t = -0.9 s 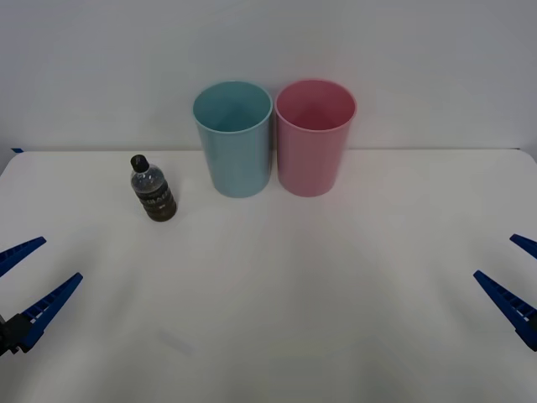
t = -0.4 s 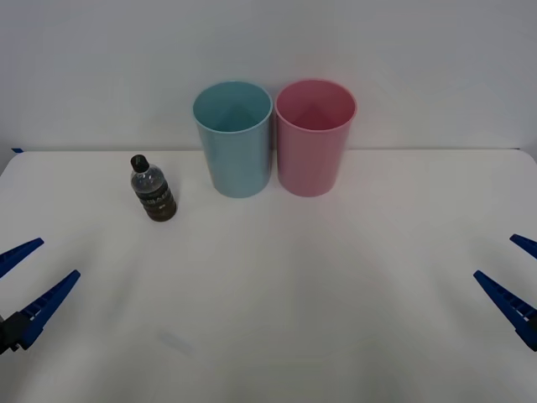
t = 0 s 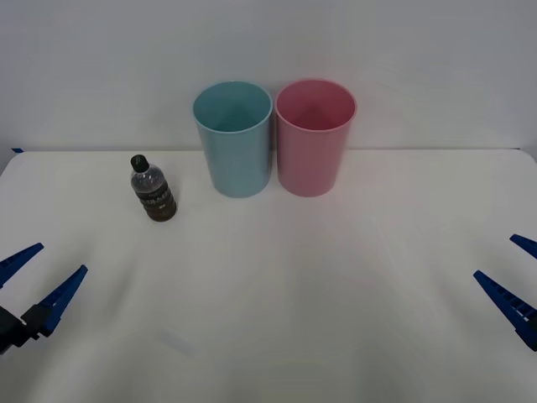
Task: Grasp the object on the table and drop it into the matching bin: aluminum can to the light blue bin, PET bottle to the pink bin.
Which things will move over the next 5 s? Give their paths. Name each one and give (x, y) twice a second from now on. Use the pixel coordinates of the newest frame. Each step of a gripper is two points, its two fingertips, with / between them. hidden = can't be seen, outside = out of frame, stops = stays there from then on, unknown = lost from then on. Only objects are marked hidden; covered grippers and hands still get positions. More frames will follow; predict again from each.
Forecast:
PET bottle with black cap: (154, 190) (154, 190) (154, 190) (154, 190) (154, 190) (154, 190) (154, 190) (154, 188) (145, 188) (134, 172) (120, 137)
robot's left gripper: (81, 269)/(41, 247) (113, 261)/(70, 245) (132, 248)/(90, 236) (151, 226)/(109, 218) (166, 207)/(125, 200) (177, 192)/(137, 186) (178, 187)/(143, 182) (165, 185)/(156, 184) (158, 185)/(150, 183) (149, 172)/(141, 171) (137, 133)/(130, 132)

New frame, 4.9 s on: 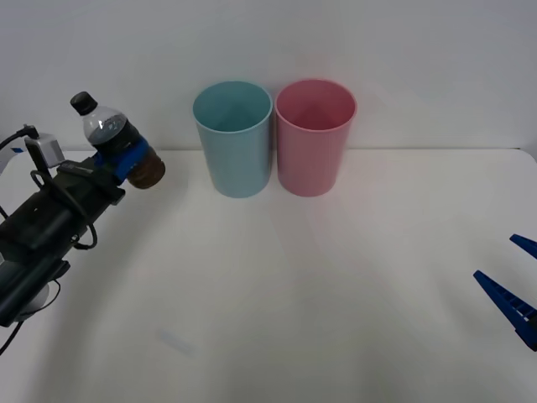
PET bottle with black cap: (121, 143) (119, 100) (158, 61) (215, 51) (272, 40) (316, 34) (320, 82) (313, 143) (314, 148) stops
robot's left gripper: (138, 139)/(131, 138) (138, 96)/(131, 95) (178, 59)/(171, 57) (243, 40)/(235, 36) (292, 30)/(284, 26) (336, 31)/(326, 26) (345, 35)/(329, 27) (352, 39)/(305, 21) (314, 44)/(271, 30) (248, 57)/(212, 43) (165, 102)/(133, 80)

